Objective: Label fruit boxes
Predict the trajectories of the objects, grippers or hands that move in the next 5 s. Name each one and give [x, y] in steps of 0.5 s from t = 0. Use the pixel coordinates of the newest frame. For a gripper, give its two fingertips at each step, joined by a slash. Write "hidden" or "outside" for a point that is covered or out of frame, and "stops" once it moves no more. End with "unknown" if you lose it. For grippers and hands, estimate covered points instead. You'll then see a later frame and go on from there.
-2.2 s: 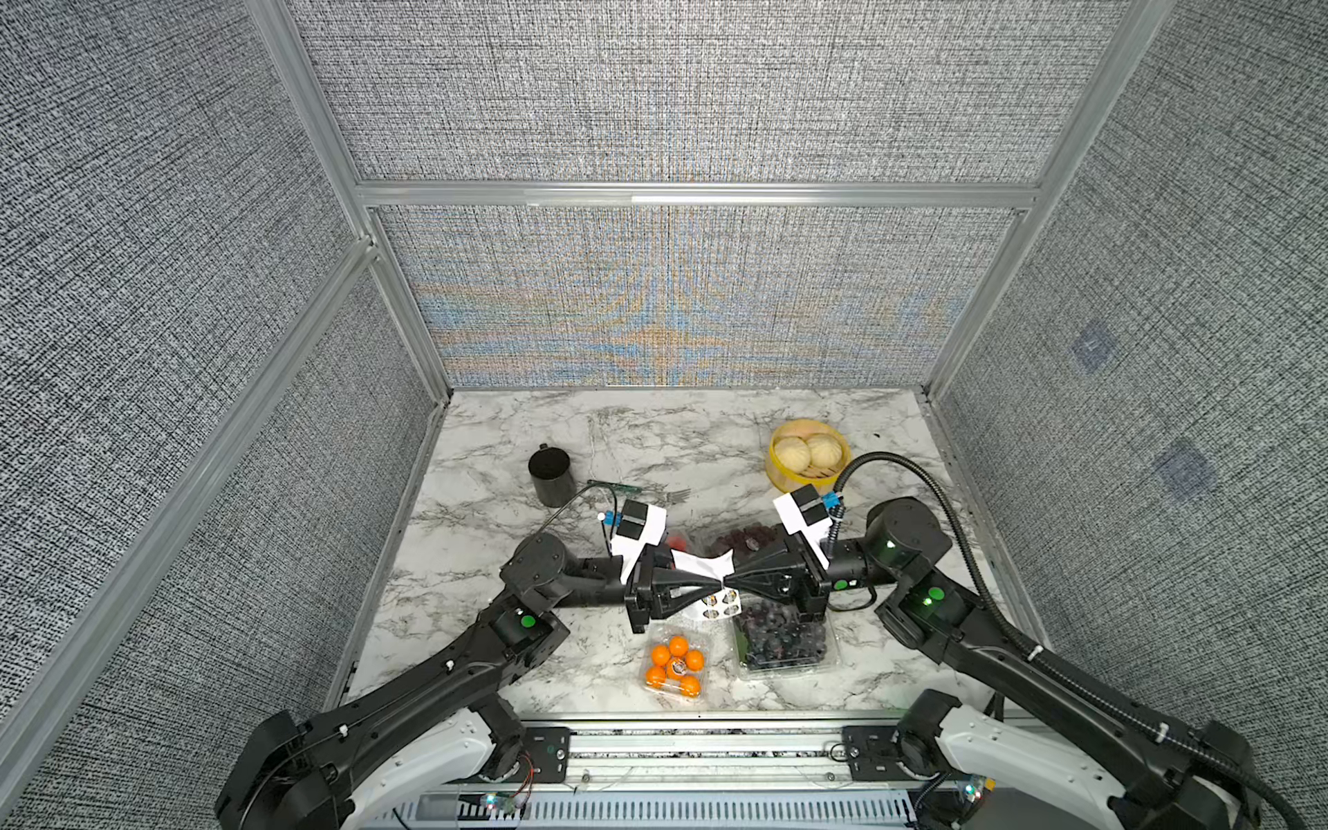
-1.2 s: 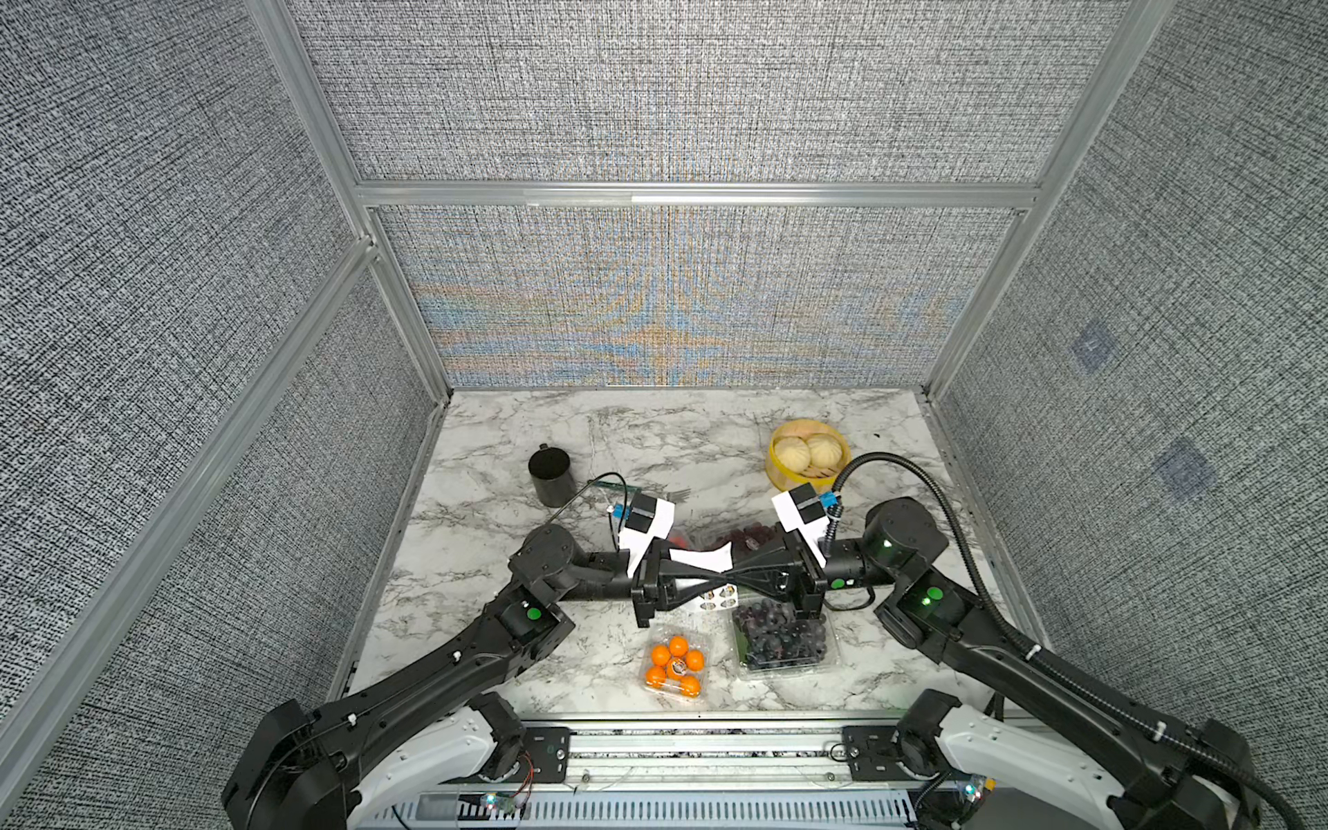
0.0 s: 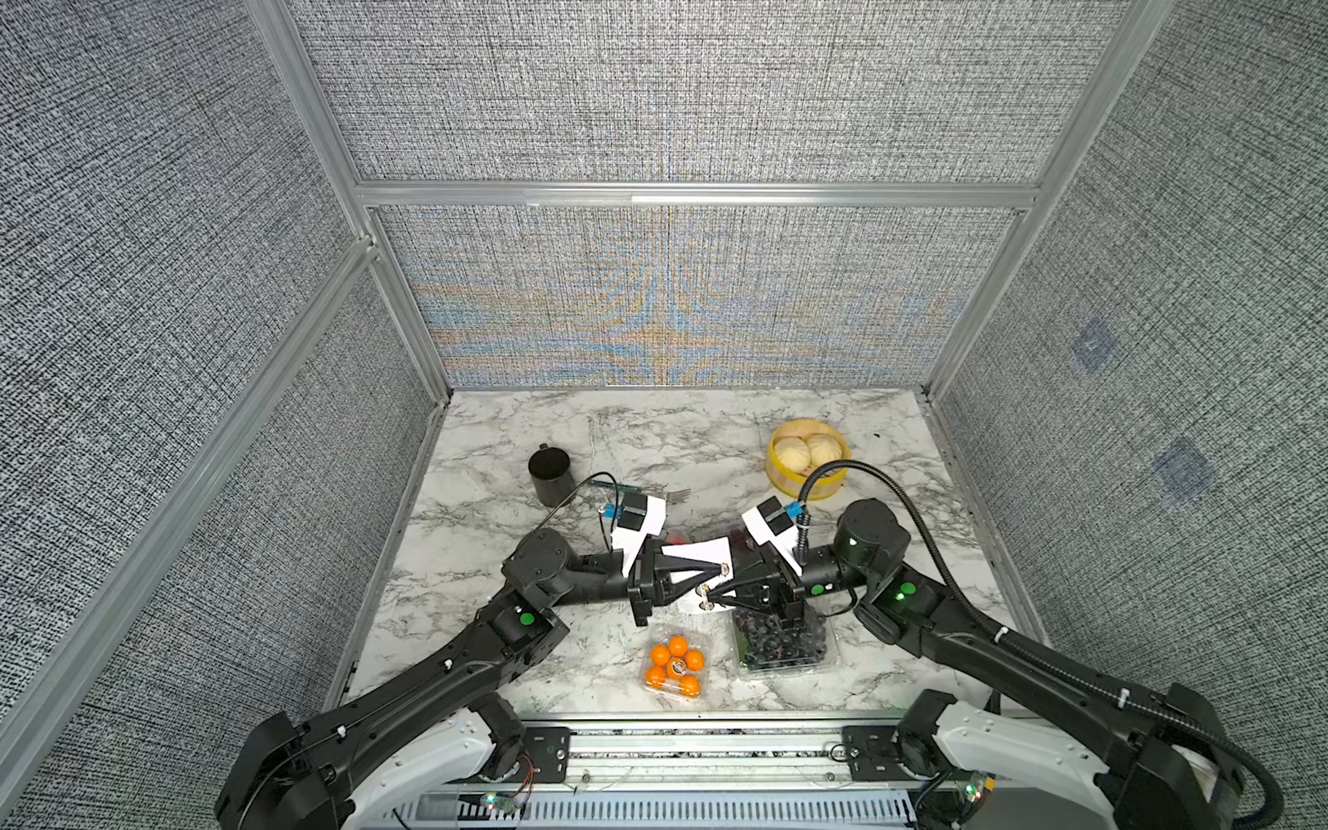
robot's left gripper: [719, 566]/[720, 569] [719, 554]/[721, 589] [710, 576]/[710, 577] [708, 579]/[708, 580] [710, 583]/[710, 585] [711, 587]/[711, 589] stops

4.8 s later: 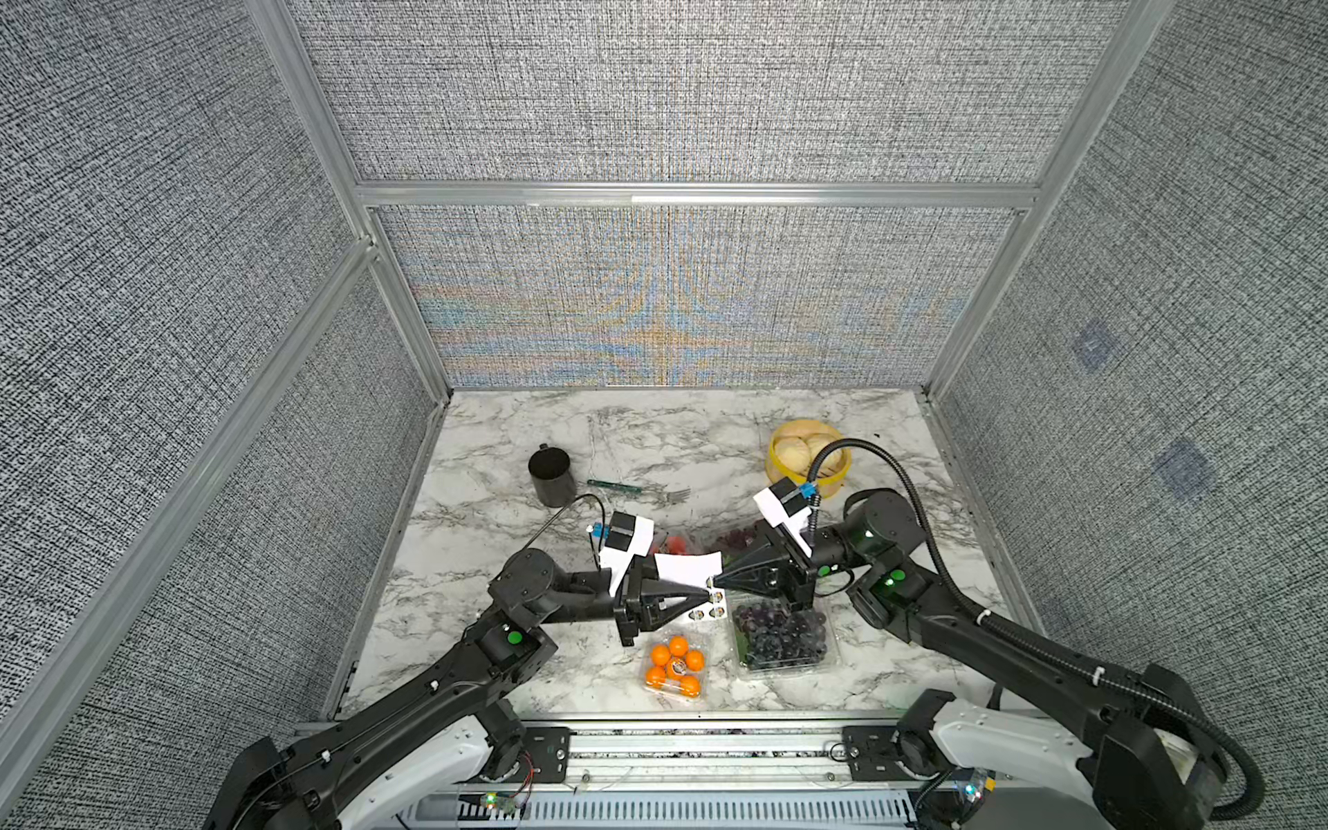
white sticker sheet: [691, 587] [695, 589] [697, 591] [692, 592] [689, 593] [687, 589] [685, 586] [683, 584] [677, 569] [670, 549] [668, 549]
small oval fruit sticker: [712, 583] [718, 585] [720, 589] [715, 589] [712, 586] [711, 582] [710, 579] [708, 576] [699, 561] [687, 541] [687, 538]
robot's left gripper: [707, 583]/[708, 595] [697, 578]/[698, 605] [701, 573]/[703, 591] [705, 569]/[708, 588] [708, 577]/[709, 585] [706, 581]/[706, 582] [702, 576]/[703, 578] [693, 575]/[694, 579] [684, 542]/[686, 543] stops
robot's right gripper: [714, 581]/[714, 580] [719, 582]/[719, 582] [719, 588]/[719, 587] [714, 586]/[714, 586] [711, 584]/[711, 584] [721, 590]/[715, 578] [701, 598]/[701, 597] [702, 599]/[702, 598] [707, 571]/[717, 543] [686, 544]/[694, 532] [687, 535]/[688, 534]

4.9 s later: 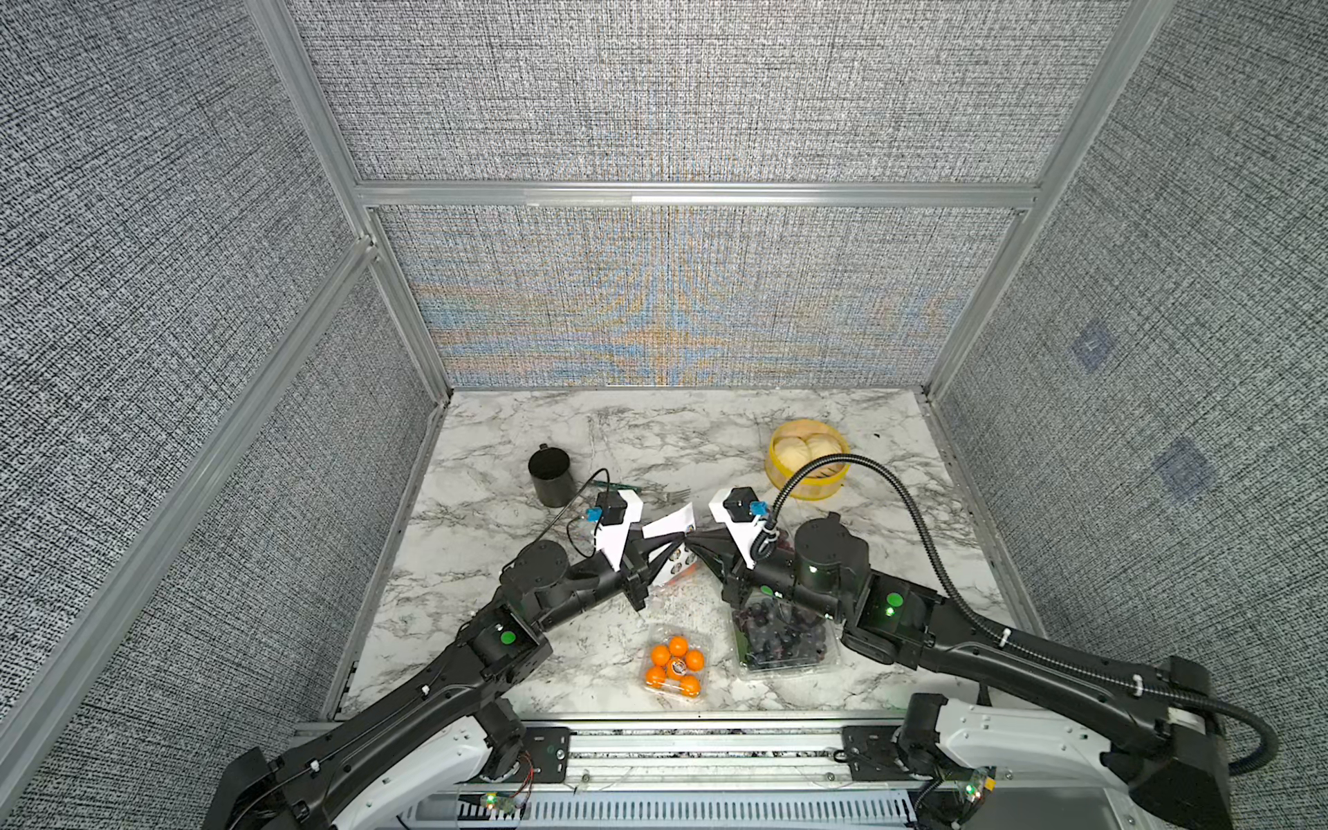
white sticker sheet: [668, 548] [666, 552] [666, 554] [665, 554] [663, 553] [635, 565] [606, 577] [603, 586] [609, 589] [615, 592] [622, 595]
robot's left gripper: [684, 536]/[685, 537] [682, 541]/[683, 542] [683, 543]/[684, 545] [683, 546]/[684, 547] [675, 542]/[676, 544] [651, 560]/[653, 560] [621, 585]/[623, 585] [618, 590]/[619, 590] [607, 589]/[615, 589] [577, 584]/[619, 583] [574, 586]/[617, 585]
robot's right gripper: [686, 538]/[688, 535] [701, 533]/[701, 532] [692, 543]/[699, 534] [689, 539]/[689, 538] [706, 539]/[706, 538] [734, 547]/[735, 547] [793, 616]/[793, 615] [786, 631]/[787, 630] [775, 639]/[776, 639] [764, 629]/[774, 623] [778, 631]/[779, 631]

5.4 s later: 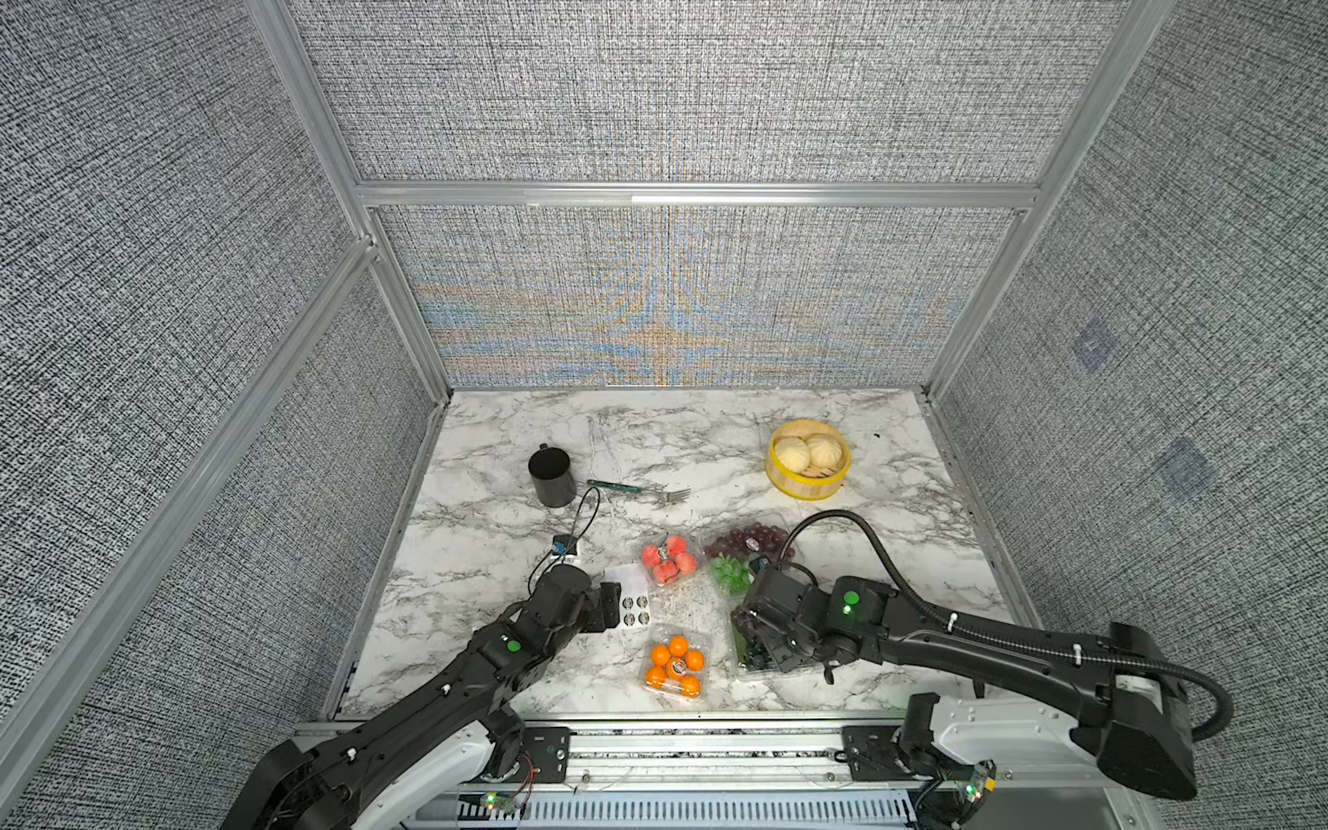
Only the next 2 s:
robot's left gripper: [577, 589]/[619, 588] [579, 588]/[621, 586] [556, 530]/[612, 526] [477, 524]/[532, 519] [486, 500]/[537, 493]
robot's right gripper: [779, 636]/[783, 634] [773, 642]/[789, 632] [767, 567]/[818, 552] [835, 521]/[887, 521] [836, 501]/[886, 502]

